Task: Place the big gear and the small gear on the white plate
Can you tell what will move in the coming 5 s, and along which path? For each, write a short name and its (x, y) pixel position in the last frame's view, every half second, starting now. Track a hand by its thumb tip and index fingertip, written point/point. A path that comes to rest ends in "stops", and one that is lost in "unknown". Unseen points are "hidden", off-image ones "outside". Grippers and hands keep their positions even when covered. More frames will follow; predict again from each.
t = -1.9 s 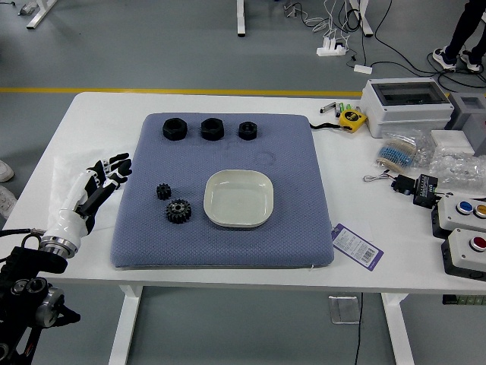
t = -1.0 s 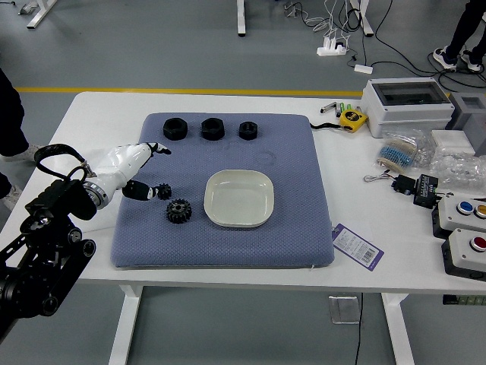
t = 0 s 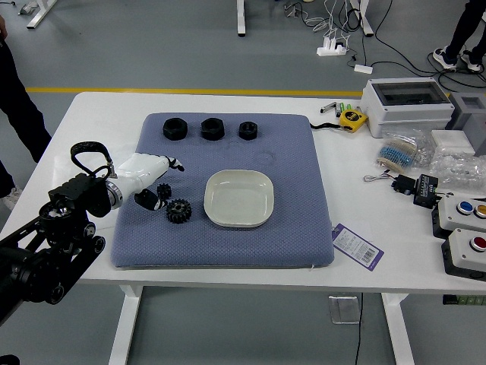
white and black robot hand: (164, 204)/(184, 170) (163, 199)/(183, 169) (161, 199)/(178, 179) (159, 200)/(171, 184) (159, 202)/(171, 187) (161, 202)/(171, 189) (161, 202)/(170, 188) (162, 194)/(171, 178) (163, 188)/(172, 170) (184, 176)/(190, 160) (178, 176)/(185, 163)

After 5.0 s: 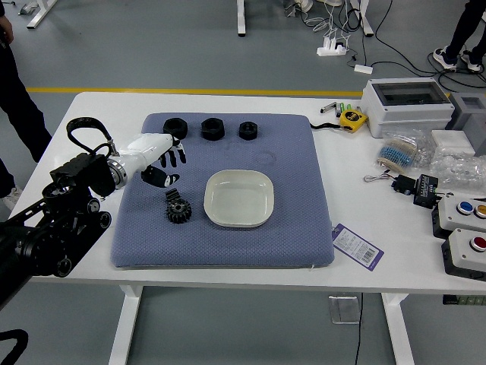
white and black robot hand: (178, 176)/(185, 163) (174, 189)/(185, 176) (172, 190)/(186, 177) (172, 196)/(193, 186) (165, 199)/(189, 184) (163, 200)/(188, 185) (164, 200)/(183, 190) (165, 200)/(181, 193) (165, 200)/(179, 192) (163, 205)/(179, 195) (163, 207)/(177, 198)
human hand on the left: outside outside outside outside (8, 96)/(7, 109) (27, 99)/(24, 110) (51, 97)/(47, 106) (71, 90)/(68, 98) (69, 89)/(66, 97) (62, 90)/(59, 99) (62, 90)/(59, 99)
human hand on the right: (8, 40)/(9, 43) (7, 40)/(9, 43) (8, 40)/(9, 43) (11, 41)/(13, 45) (83, 39)/(86, 42) (133, 49)/(135, 53) (183, 57)/(185, 62) (207, 58)/(210, 64) (201, 59)/(204, 65) (192, 58)/(196, 64) (192, 58)/(195, 65)

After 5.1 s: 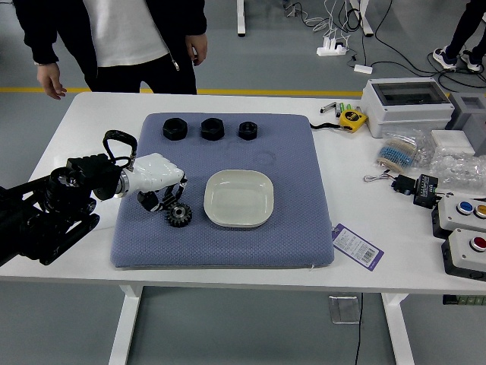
small black gear: (170, 202) (172, 195) (175, 182) (204, 161) (224, 176) (234, 200) (241, 209) (248, 215) stops
white and black robot hand: (163, 207)/(177, 198) (166, 199)/(178, 192) (168, 187)/(180, 179) (198, 169)/(209, 157) (219, 184)/(228, 171) (228, 200)/(241, 184) (221, 197)/(238, 172) (191, 199)/(212, 172) (167, 214)/(193, 189) (169, 223)/(194, 193) (172, 228)/(194, 198)
human hand on the left: (62, 90)/(59, 99) (61, 91)/(58, 100) (68, 93)/(66, 101) (65, 93)/(63, 101) (65, 93)/(64, 102) (65, 93)/(65, 102) (64, 93)/(64, 102) (63, 94)/(63, 102) (57, 93)/(56, 101) (45, 89)/(44, 97) (61, 69)/(60, 77)
human hand on the right: (192, 59)/(195, 65) (192, 59)/(195, 65) (191, 61)/(194, 67) (191, 60)/(194, 64) (191, 60)/(194, 62) (191, 60)/(194, 62) (190, 60)/(193, 63) (189, 59)/(191, 62) (180, 55)/(181, 57) (168, 47)/(170, 49) (169, 42)/(171, 45)

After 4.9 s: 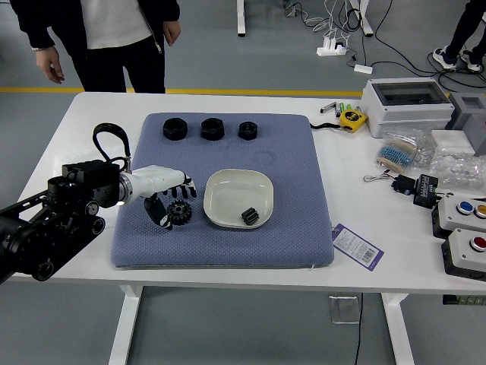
big black gear: (178, 212) (179, 213) (180, 215) (181, 214) (178, 214) (177, 204) (196, 188) (230, 181) (231, 190) (233, 198) (236, 200)
white and black robot hand: (171, 228)/(194, 197) (176, 228)/(191, 202) (180, 232)/(191, 208) (183, 228)/(191, 208) (181, 228)/(188, 208) (179, 217)/(187, 198) (199, 202)/(207, 182) (233, 195)/(242, 173) (234, 203)/(242, 184) (236, 209)/(244, 187) (245, 192)/(251, 160)
human hand on the left: (62, 75)/(60, 83) (60, 47)/(58, 55) (68, 40)/(65, 49) (68, 40)/(66, 48) (70, 42)/(69, 49) (67, 43)/(66, 51) (46, 41)/(47, 48) (14, 44)/(14, 53) outside outside outside
human hand on the right: (169, 42)/(171, 46) (169, 41)/(171, 45) (172, 43)/(174, 46) (170, 41)/(173, 44) (168, 37)/(172, 40) (167, 31)/(170, 35) (148, 31)/(150, 35) (102, 27)/(105, 30) outside outside outside

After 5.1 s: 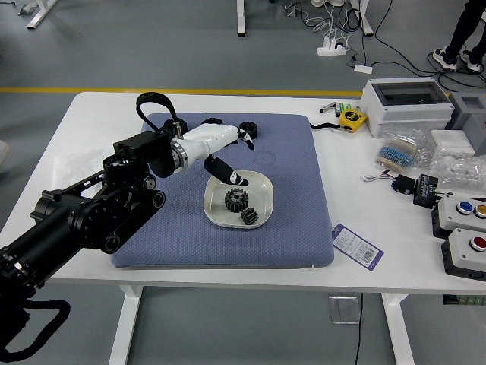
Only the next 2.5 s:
white and black robot hand: (248, 183)/(253, 149) (218, 100)/(204, 55) (118, 93)/(90, 58) (71, 119)/(62, 109) (49, 137)/(77, 140) (21, 132)/(64, 135)

